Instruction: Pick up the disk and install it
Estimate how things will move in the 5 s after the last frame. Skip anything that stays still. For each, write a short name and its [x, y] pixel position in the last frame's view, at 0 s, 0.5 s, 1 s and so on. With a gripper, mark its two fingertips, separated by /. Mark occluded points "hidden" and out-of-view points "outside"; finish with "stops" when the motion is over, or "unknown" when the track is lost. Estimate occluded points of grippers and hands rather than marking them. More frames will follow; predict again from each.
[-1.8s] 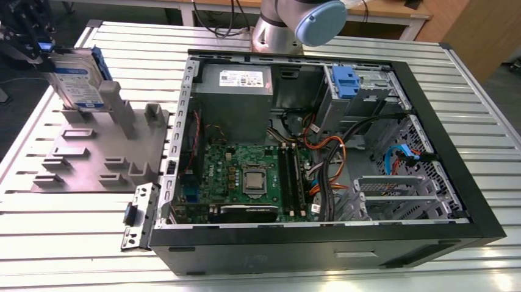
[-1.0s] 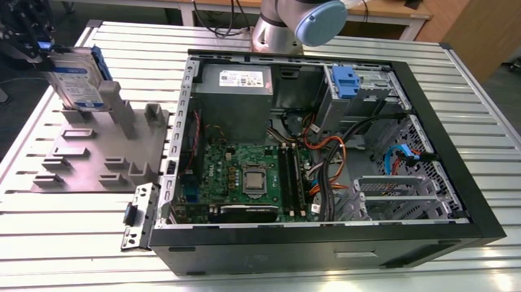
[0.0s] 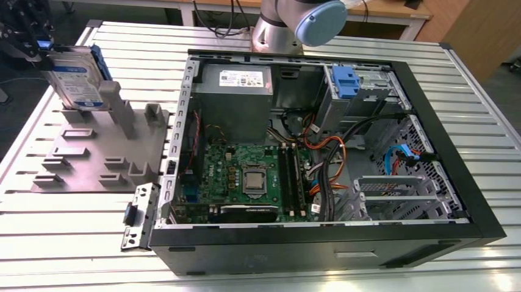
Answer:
gripper: [54, 59]/[47, 68] [53, 58]/[46, 67] [52, 57]/[45, 66] [51, 55]/[44, 64] [50, 53]/[43, 63] [50, 53]/[43, 62] stops

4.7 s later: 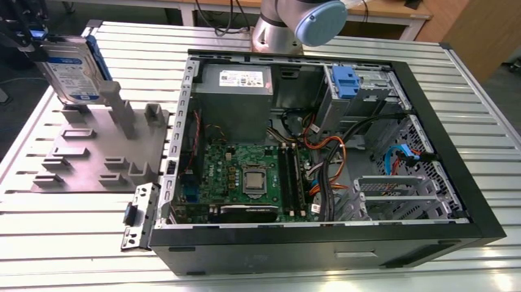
hard disk in blue caddy: [75, 72] [74, 72] [74, 71] [74, 71] [74, 70] [73, 70] [73, 69] [72, 68] [72, 67] [70, 64] [68, 60]
gripper: [48, 50]/[41, 59] [48, 50]/[41, 59] [48, 49]/[41, 59] [47, 48]/[40, 58] [47, 48]/[39, 57] [46, 48]/[39, 57] [46, 47]/[39, 57] [46, 47]/[39, 56] [44, 44]/[37, 53] [42, 40]/[34, 50] [39, 36]/[32, 45]

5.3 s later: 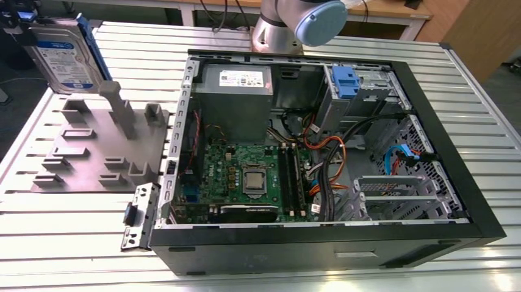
hard disk in blue caddy: [67, 58] [65, 55] [64, 53] [63, 51] [61, 48] [60, 46] [59, 44] [58, 41] [56, 39] [55, 37] [53, 34]
gripper: [38, 33]/[30, 43] [36, 30]/[28, 40] [35, 28]/[26, 37] [33, 26]/[25, 35] [32, 23]/[23, 32] [30, 21]/[21, 30] [28, 17]/[19, 27] [26, 14]/[17, 23] [24, 11]/[15, 21] [22, 8]/[13, 17] [20, 5]/[11, 14]

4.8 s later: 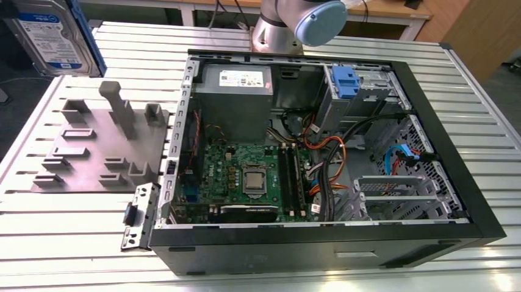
hard disk in blue caddy: [54, 35] [52, 32] [50, 29] [49, 26] [47, 22] [45, 18] [42, 14] [40, 10] [39, 7] [38, 5] [37, 3]
gripper: [21, 6]/[12, 15] [19, 3]/[10, 12] outside/[7, 9] outside/[5, 5] outside outside outside outside outside outside outside

